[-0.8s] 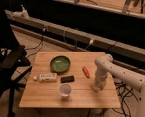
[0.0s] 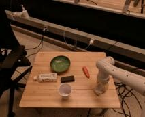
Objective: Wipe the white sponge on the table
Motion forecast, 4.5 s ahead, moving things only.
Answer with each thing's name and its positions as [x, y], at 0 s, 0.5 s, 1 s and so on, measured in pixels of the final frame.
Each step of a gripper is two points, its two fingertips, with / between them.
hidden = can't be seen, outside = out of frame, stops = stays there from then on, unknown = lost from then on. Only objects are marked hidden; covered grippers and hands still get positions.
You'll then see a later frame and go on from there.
white sponge: [98, 92] [97, 92] [94, 92] [94, 93] [91, 95] [86, 96] [82, 96] [80, 94] [78, 94] [77, 95]
robot's right gripper: [102, 89]/[101, 89] [102, 91]/[100, 89] [101, 91]/[95, 86] [98, 89]/[98, 88] [93, 95]/[92, 94] [89, 97]/[88, 96] [86, 91]/[82, 89] [85, 91]/[80, 88] [84, 91]/[79, 89] [81, 91]/[76, 89]

